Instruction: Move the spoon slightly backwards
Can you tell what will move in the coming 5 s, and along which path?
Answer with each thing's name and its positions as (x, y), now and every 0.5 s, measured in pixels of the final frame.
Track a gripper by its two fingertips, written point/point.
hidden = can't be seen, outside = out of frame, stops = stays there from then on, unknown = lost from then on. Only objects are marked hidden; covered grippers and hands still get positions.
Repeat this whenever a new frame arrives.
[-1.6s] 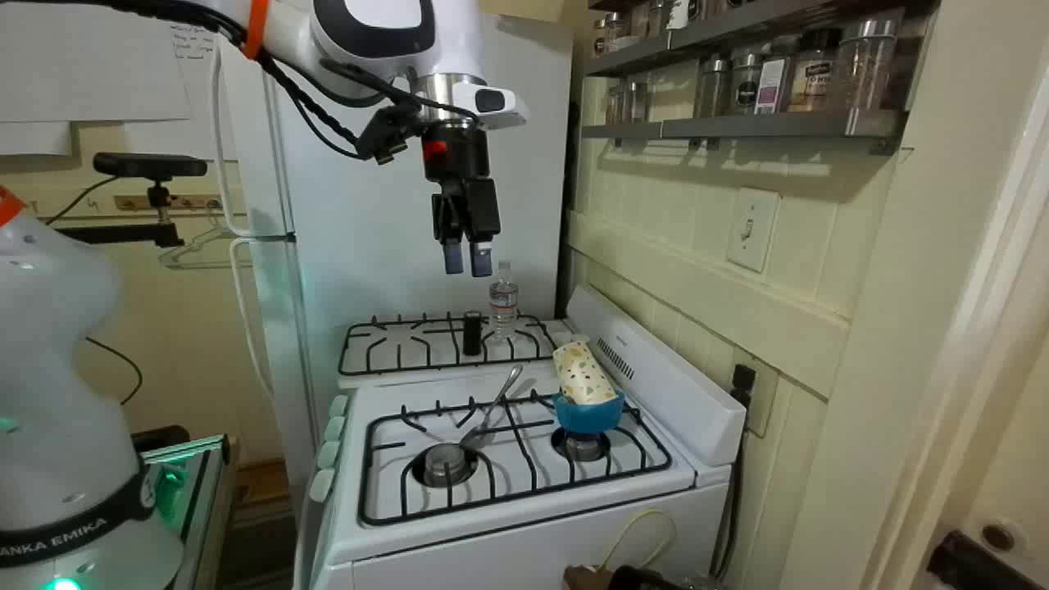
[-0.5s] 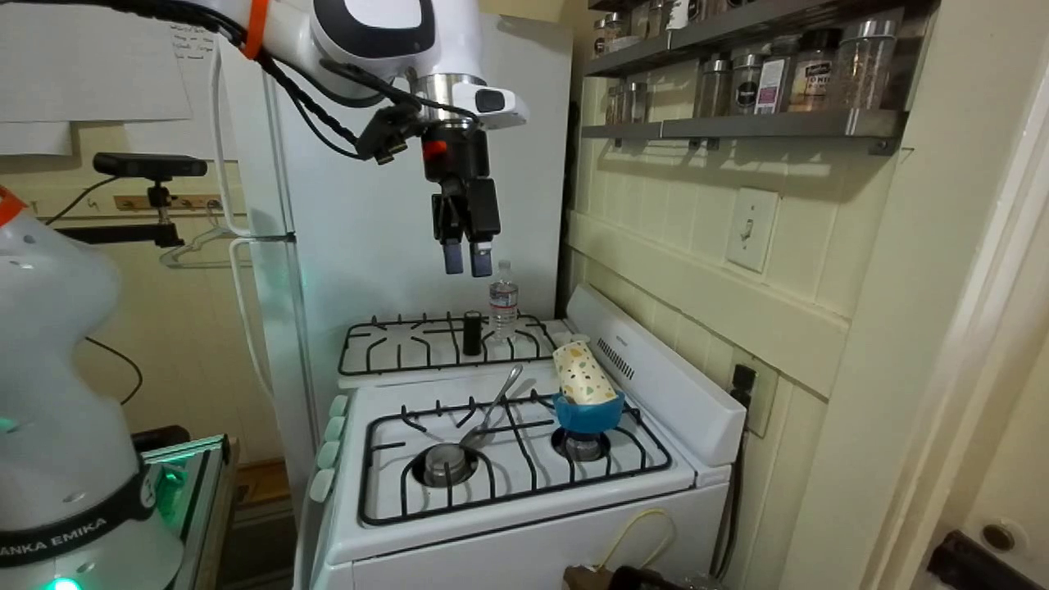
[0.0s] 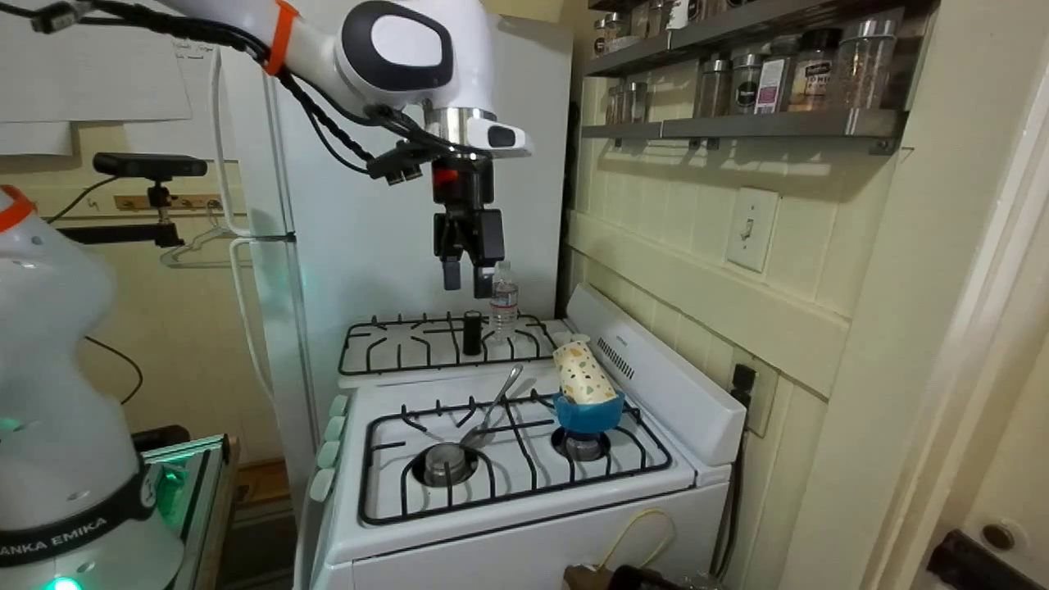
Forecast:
metal spoon: (490, 411) (490, 411) (490, 411) (490, 411) (490, 411) (490, 411) (490, 411) (490, 411) (490, 401) (493, 386) (497, 370)
gripper: (483, 298)/(454, 291) (475, 352)/(440, 339) (484, 355)/(447, 342) (511, 356)/(468, 350) (517, 369)/(475, 365) (528, 387)/(487, 380) (526, 393)/(495, 387) (520, 389)/(503, 386) (518, 374)/(516, 373) (517, 347)/(515, 347) (507, 335)/(504, 336)

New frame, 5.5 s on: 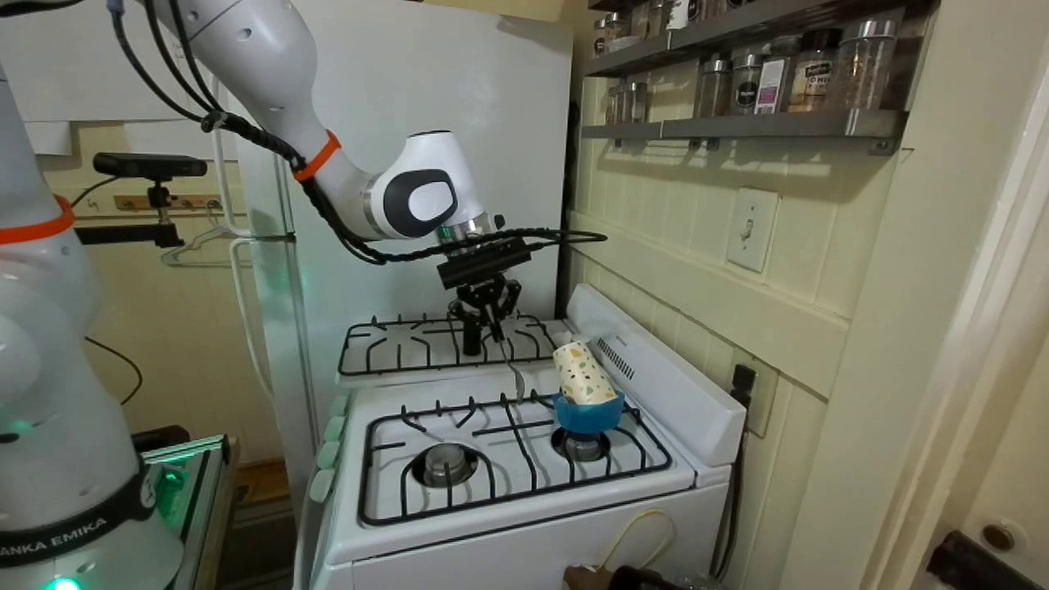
metal spoon: (513, 367) (522, 369) (539, 354) (542, 347) (536, 343) (533, 326) (558, 344) (561, 345) (563, 338) (581, 345) (590, 351)
gripper: (500, 339)/(498, 340) (498, 346)/(496, 347) (511, 331)/(509, 332) (517, 323)/(516, 325) (508, 311)/(506, 313) (509, 284)/(508, 286) (547, 284)/(545, 286) (553, 287)/(551, 288) (550, 276)/(548, 278) (575, 281)/(573, 282) (590, 289)/(587, 290)

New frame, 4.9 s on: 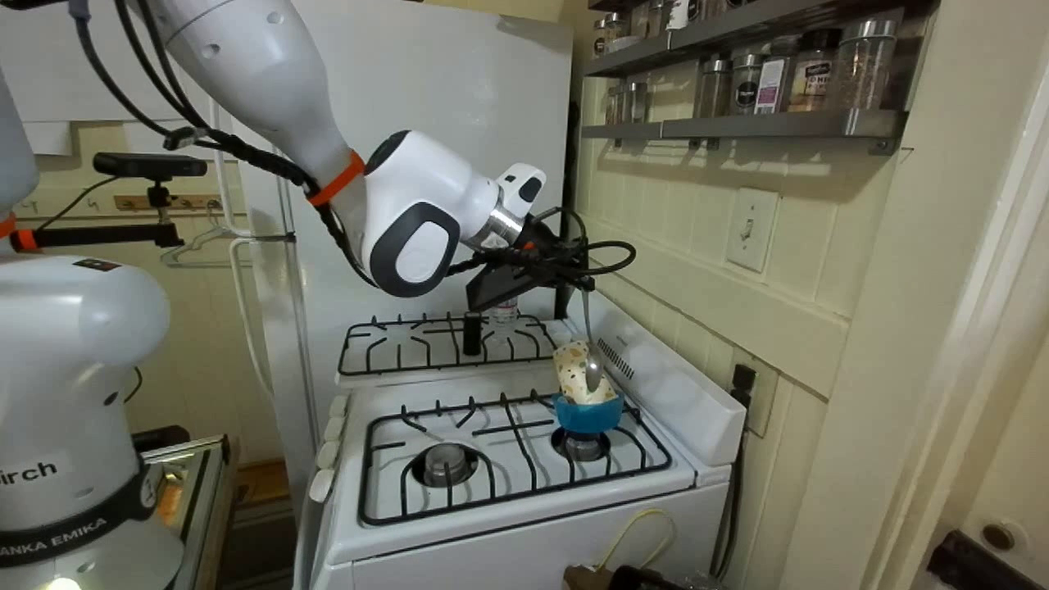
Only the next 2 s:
metal spoon: (590, 349) (589, 360) (600, 374) (610, 377) (616, 377)
gripper: (588, 287)/(586, 288) (591, 302)/(589, 303) (611, 319)/(609, 319) (617, 334)/(601, 337) (618, 335)/(578, 341)

